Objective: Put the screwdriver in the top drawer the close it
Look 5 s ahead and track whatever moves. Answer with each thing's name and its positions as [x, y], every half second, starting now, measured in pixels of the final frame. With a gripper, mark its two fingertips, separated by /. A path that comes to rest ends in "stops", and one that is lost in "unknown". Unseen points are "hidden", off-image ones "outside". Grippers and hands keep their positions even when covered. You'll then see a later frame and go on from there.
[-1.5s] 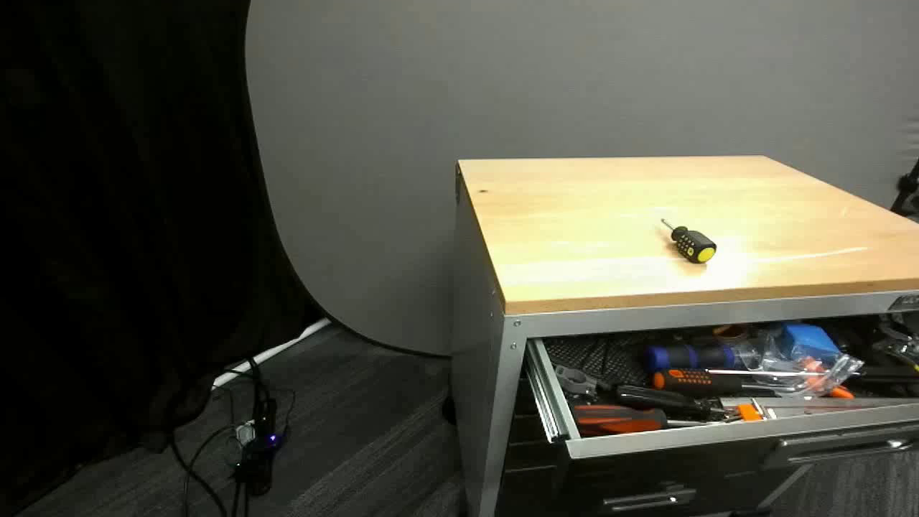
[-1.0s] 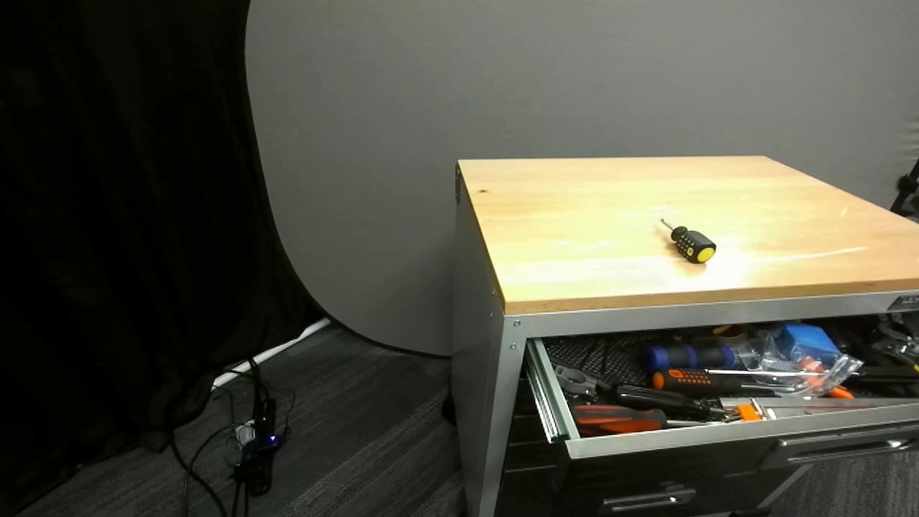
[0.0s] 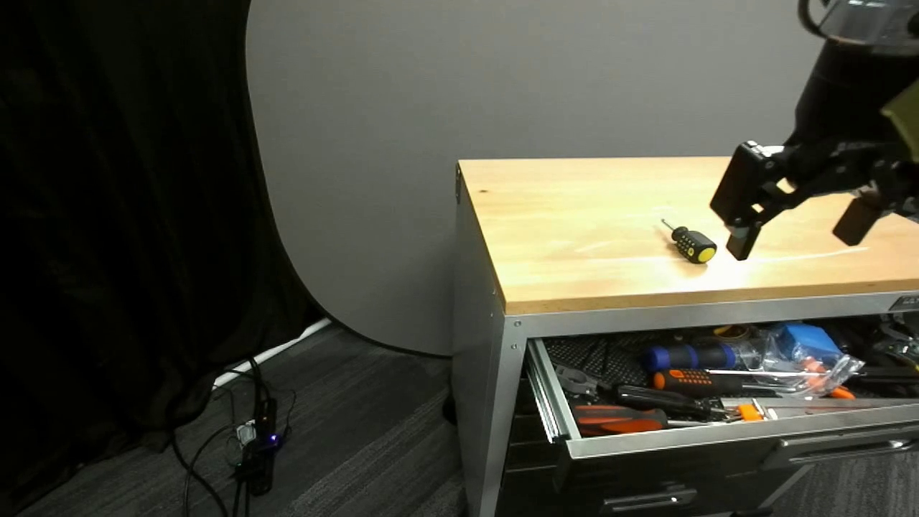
black and yellow stubby screwdriver: [692, 244] [691, 244] [689, 243] [688, 243] [699, 250] [709, 257] [778, 312] [813, 392] [777, 395] [734, 396] [734, 396]
gripper: [838, 238]/[738, 253] [755, 238]/[675, 247] [719, 243]/[648, 251] [702, 242]/[649, 248] [699, 246]/[672, 249] [720, 258]/[691, 261] [788, 311]/[753, 314] [825, 391]/[785, 392] [807, 394]/[753, 389] [846, 392]/[740, 381] [916, 456]/[804, 456]

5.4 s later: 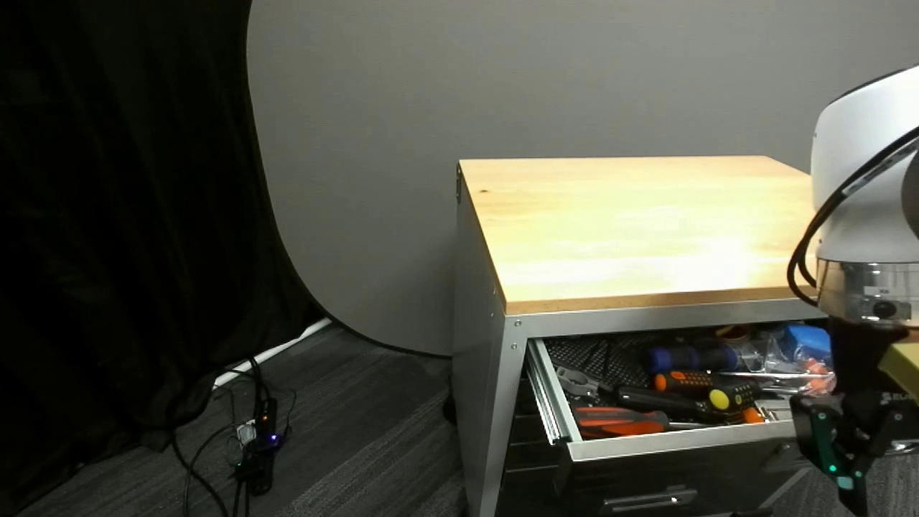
black metal tool drawer: [747, 401] [743, 395] [736, 383] [729, 371] [725, 363] [723, 362] stops
gripper: outside/[855, 509] [848, 502]/[825, 500] [781, 434]/[781, 434] [740, 388]/[739, 387] [730, 381]/[729, 381] [721, 375]/[720, 375] [717, 371]/[717, 371] [705, 384]/[704, 384] [697, 393]/[697, 393] [730, 367]/[710, 384] [790, 267]/[730, 291]

